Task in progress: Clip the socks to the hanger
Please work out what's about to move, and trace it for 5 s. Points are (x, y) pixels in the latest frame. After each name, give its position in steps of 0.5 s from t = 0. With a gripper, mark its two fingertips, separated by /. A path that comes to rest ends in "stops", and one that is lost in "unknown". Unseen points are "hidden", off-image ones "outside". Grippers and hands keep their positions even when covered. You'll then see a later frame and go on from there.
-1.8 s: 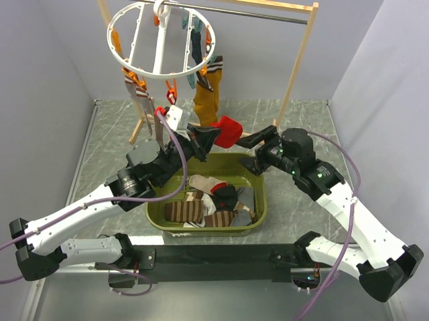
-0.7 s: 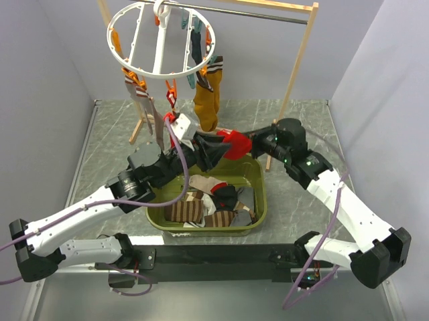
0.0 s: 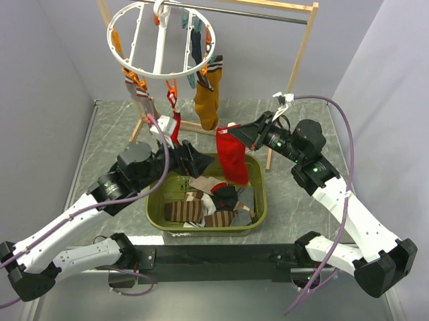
red sock: (232, 156) (229, 171) (227, 177) (229, 184) (234, 179) (233, 170) (237, 164) (236, 164) (234, 182) (233, 195) (231, 191)
robot's left gripper: (195, 149)/(213, 156) (190, 142)/(208, 144) (200, 121)/(218, 119) (186, 109)/(204, 105) (186, 107)/(204, 105) (187, 108)/(206, 107) (188, 110)/(206, 110) (189, 111)/(208, 111) stops
robot's right gripper: (229, 129)/(229, 129) (225, 149)/(225, 149) (218, 163)/(218, 163) (216, 173)/(216, 173) (223, 162)/(223, 162) (223, 150)/(223, 150) (232, 142)/(232, 142) (231, 146)/(231, 146) (226, 162)/(226, 162) (220, 181)/(220, 181) (221, 161)/(236, 154)

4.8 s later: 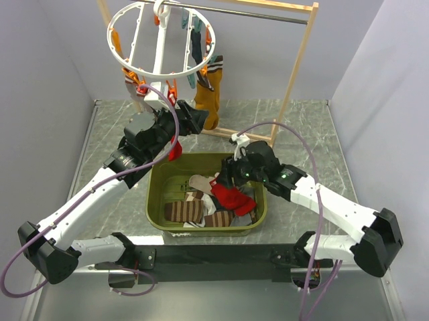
red sock: (233, 197) (230, 190) (230, 192) (231, 194) (230, 197) (222, 203) stops
robot's left gripper: (189, 111)/(207, 111) (196, 111)/(214, 112) (196, 110)/(215, 110) (192, 111)/(212, 110) (189, 111)/(209, 111) (189, 111)/(209, 111) (189, 111)/(209, 111) (188, 109)/(208, 104) (182, 103)/(200, 97) (166, 94)/(184, 87) (167, 93)/(184, 88)
robot's right gripper: (216, 180)/(227, 174) (223, 149)/(240, 142) (223, 166)/(237, 158) (220, 194)/(229, 187) (227, 194)/(227, 194) (225, 215)/(225, 214) (220, 189)/(232, 182) (228, 139)/(242, 135) (206, 95)/(218, 90) (194, 93)/(204, 88) (184, 90)/(194, 85)

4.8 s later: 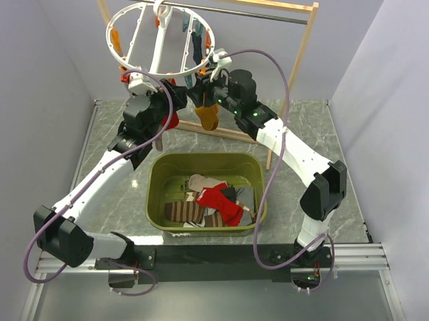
white round clip hanger: (160, 40) (161, 39) (162, 39) (162, 39) (162, 39) (162, 39) (162, 39) (162, 39) (162, 39) (165, 42) (172, 43)
robot's left gripper: (168, 93)/(185, 88) (165, 92)/(182, 87) (176, 92)/(192, 91) (171, 91)/(187, 89) (170, 90)/(184, 87) (172, 90)/(186, 87) (172, 91)/(186, 88) (171, 89)/(185, 86) (169, 89)/(183, 86) (179, 92)/(192, 90) (185, 90)/(196, 86)
robot's right gripper: (186, 92)/(196, 86) (187, 86)/(187, 86) (184, 92)/(189, 90) (184, 89)/(191, 86) (184, 85)/(185, 85) (184, 93)/(191, 90) (182, 84)/(192, 79) (181, 83)/(190, 79) (185, 84)/(188, 82) (188, 90)/(191, 89) (188, 95)/(191, 94)

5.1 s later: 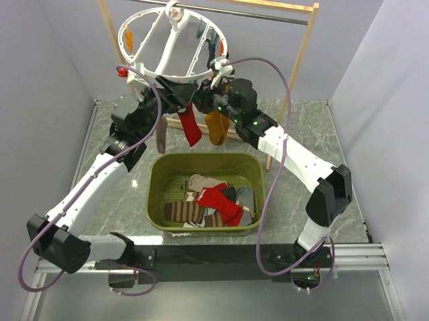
robot's left gripper: (185, 89)/(196, 84) (184, 89)/(197, 85) (184, 84)/(197, 82) (187, 84)/(198, 83) stops
robot's right gripper: (188, 95)/(191, 94) (187, 98)/(190, 97) (187, 99)/(189, 98) (187, 99)/(189, 97) (186, 99)/(191, 96) (202, 124)/(213, 116) (210, 173)/(219, 166) (206, 189)/(214, 182) (205, 194)/(212, 187) (205, 197)/(214, 190) (208, 194)/(211, 192)

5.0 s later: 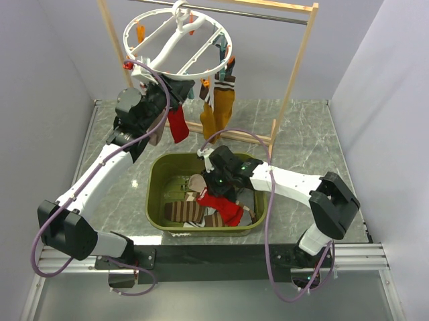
red sock: (221, 205) (223, 197) (221, 166) (211, 138) (203, 125) (203, 123) (202, 122) (202, 121) (203, 120) (201, 120) (198, 121)
robot's right gripper: (209, 194)/(211, 192) (212, 178)/(212, 178) (219, 147)/(219, 147) (212, 122)/(212, 122) (205, 107)/(205, 107) (202, 104)/(202, 104) (202, 104)/(202, 104) (201, 101)/(201, 101) (202, 98)/(202, 98) (200, 98)/(200, 98) (198, 99)/(198, 99)

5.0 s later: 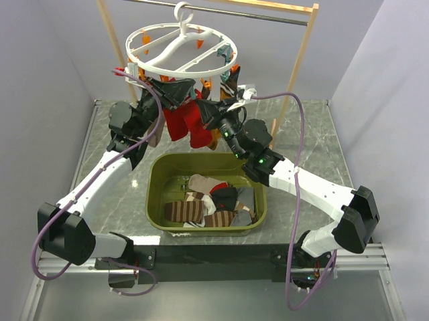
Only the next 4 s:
red sock: (198, 121) (197, 121) (197, 122) (197, 116) (197, 103) (195, 115) (198, 108) (198, 115) (196, 111)
white round clip hanger: (182, 50) (182, 50) (182, 48) (181, 44) (182, 38) stops
robot's left gripper: (191, 80)/(194, 80) (192, 80)/(194, 80) (191, 83)/(196, 83) (185, 87)/(195, 86) (167, 101)/(181, 100) (151, 151)/(168, 145) (151, 152)/(167, 143) (153, 125)/(171, 116) (143, 116)/(163, 106)
robot's right gripper: (198, 99)/(198, 99) (197, 99)/(197, 99) (196, 100)/(196, 100) (195, 114)/(208, 111) (234, 127)/(253, 126) (246, 171)/(264, 170) (242, 174)/(259, 172) (234, 155)/(254, 153) (252, 118)/(272, 123)

